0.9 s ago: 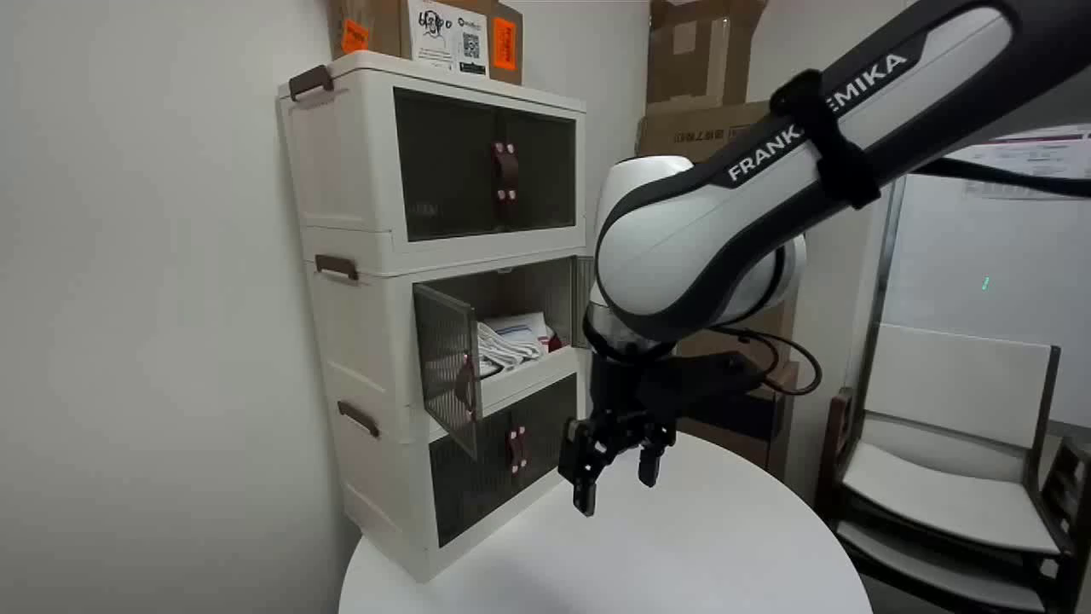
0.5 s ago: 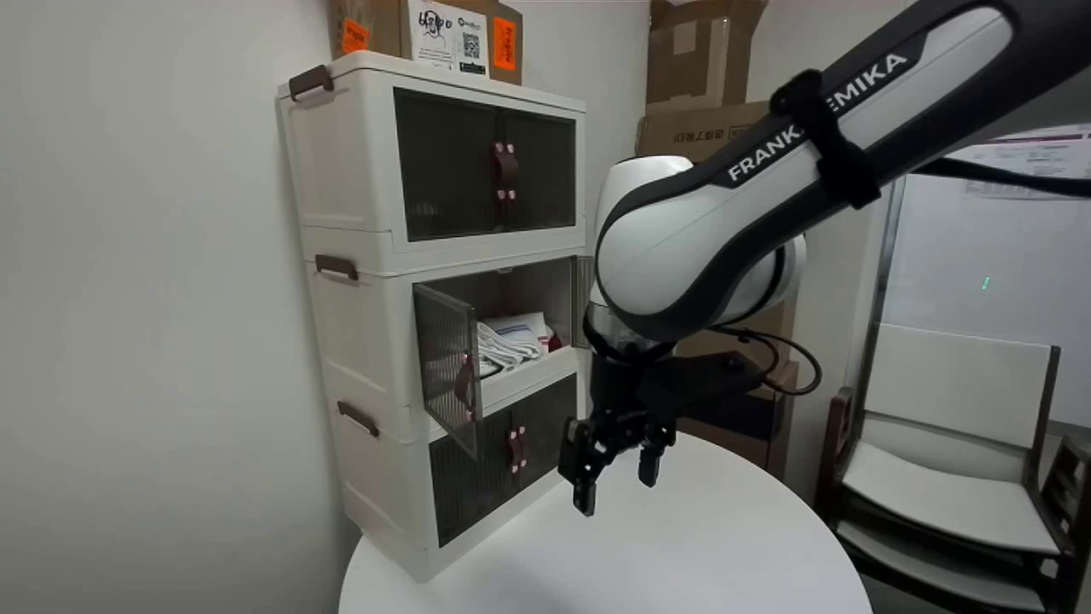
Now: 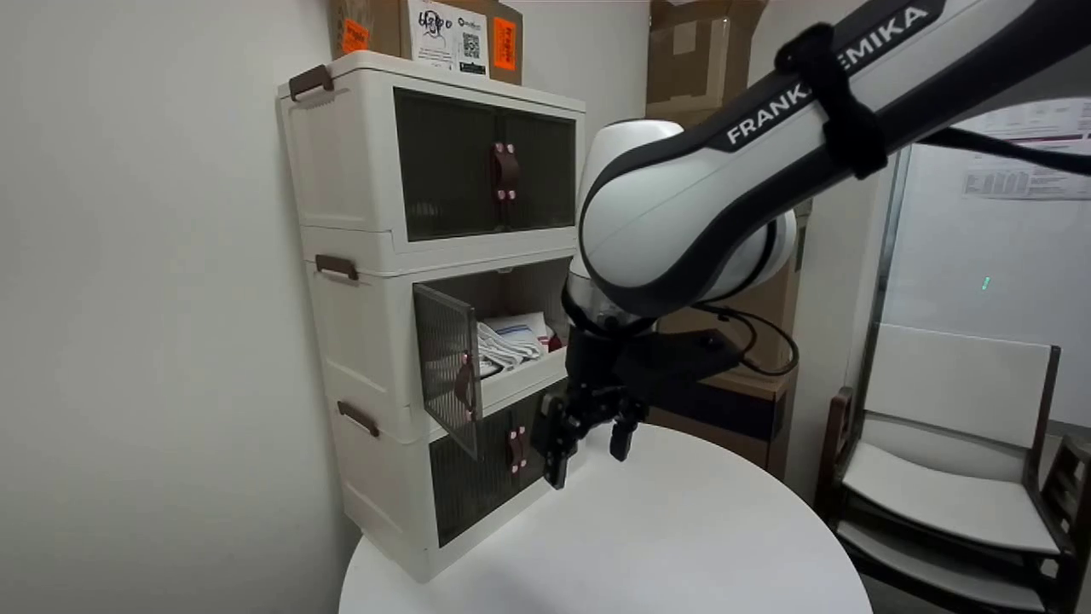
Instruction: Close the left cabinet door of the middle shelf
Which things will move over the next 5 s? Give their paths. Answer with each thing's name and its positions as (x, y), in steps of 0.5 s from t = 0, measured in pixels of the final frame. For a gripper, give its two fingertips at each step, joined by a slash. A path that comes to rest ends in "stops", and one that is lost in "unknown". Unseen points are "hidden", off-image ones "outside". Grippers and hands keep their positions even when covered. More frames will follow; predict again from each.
translucent gray cabinet door with brown handle: (445, 367) (445, 367) (445, 367) (446, 367) (455, 364) (463, 359) (468, 351) (473, 342) stops
gripper: (615, 456)/(557, 483) (569, 381)/(509, 402) (537, 319)/(479, 333) (499, 309)/(437, 314) (508, 307)/(449, 321) (531, 308)/(475, 327) (545, 279)/(488, 292) (553, 261)/(497, 267) (511, 308)/(455, 308) (505, 324)/(455, 333) (505, 296)/(458, 305)

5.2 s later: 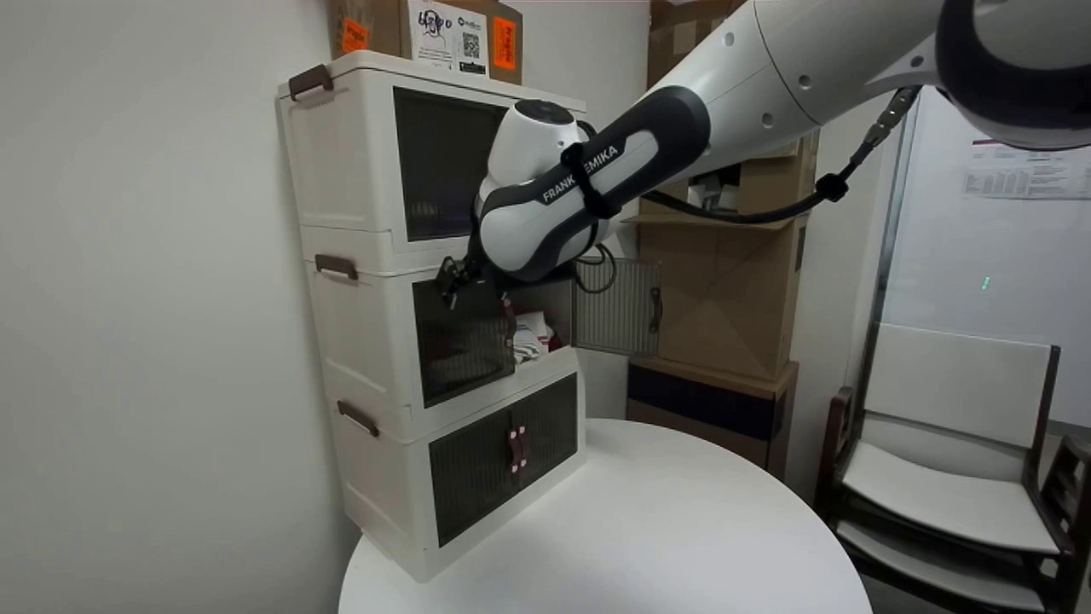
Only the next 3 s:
gripper: (497, 295)/(451, 304) (489, 302)/(444, 312) (498, 326)/(455, 334) (514, 350)/(471, 357) (517, 360)/(473, 366) (570, 384)/(522, 395) (616, 398)/(565, 414)

